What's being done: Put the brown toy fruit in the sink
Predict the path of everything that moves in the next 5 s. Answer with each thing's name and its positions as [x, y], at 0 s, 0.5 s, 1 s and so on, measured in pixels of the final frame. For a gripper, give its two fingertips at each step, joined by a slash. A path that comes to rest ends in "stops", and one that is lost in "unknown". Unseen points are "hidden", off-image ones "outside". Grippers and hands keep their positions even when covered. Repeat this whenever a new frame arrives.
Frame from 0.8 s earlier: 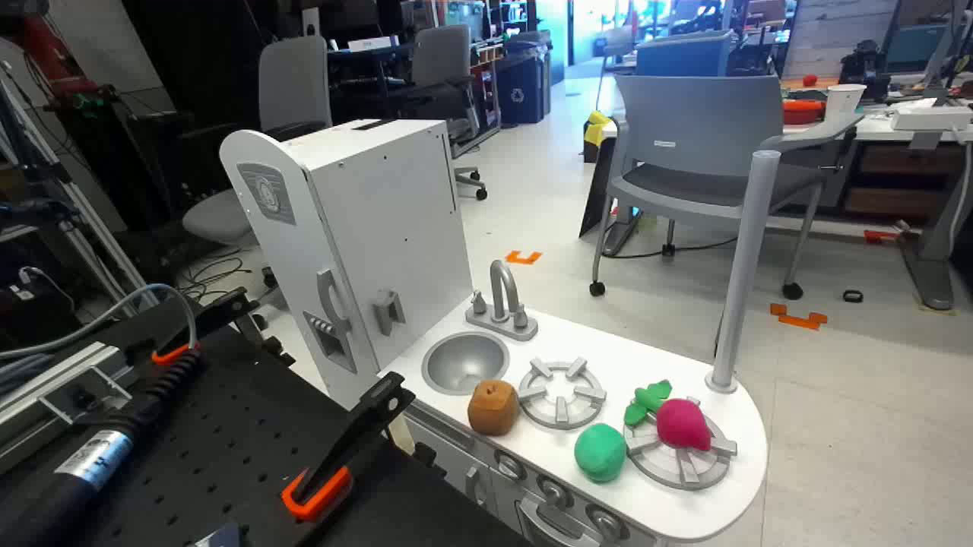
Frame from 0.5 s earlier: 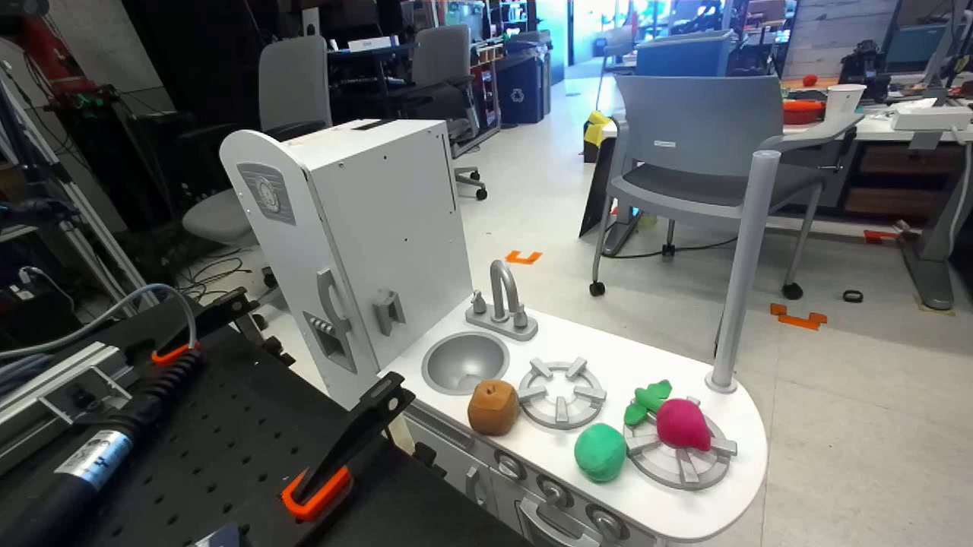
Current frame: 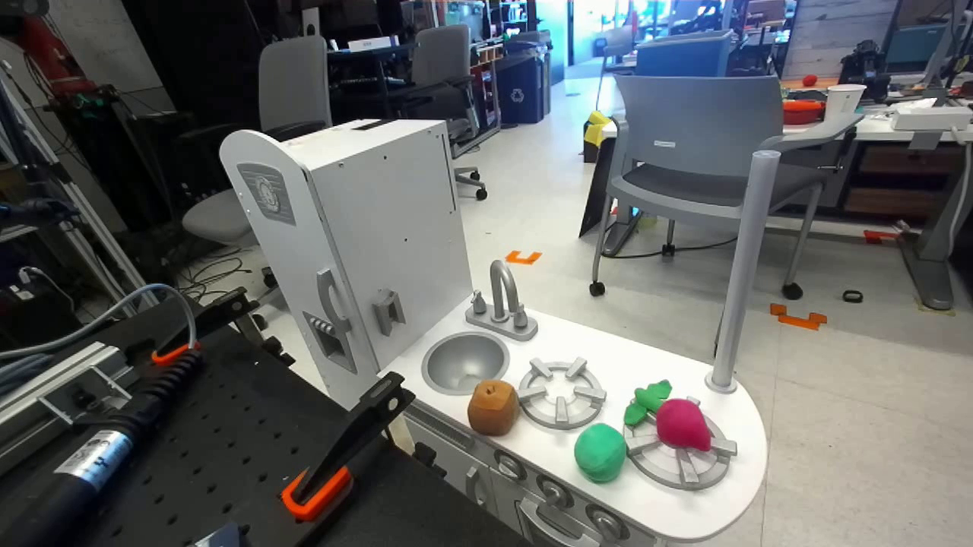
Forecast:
brown toy fruit: [493, 407] [493, 407] [493, 407] [493, 407] [493, 407] [493, 407] [493, 407] [487, 404] [493, 380] [495, 359] [487, 360]
gripper: outside outside/[274, 18] [484, 186]/[408, 191] [520, 299]/[454, 293] [537, 355]/[478, 349] [530, 382]/[474, 377] [517, 403]/[464, 398] [500, 404]/[475, 402] [499, 376]/[485, 379] [502, 352]/[490, 359] [497, 352]/[482, 365]

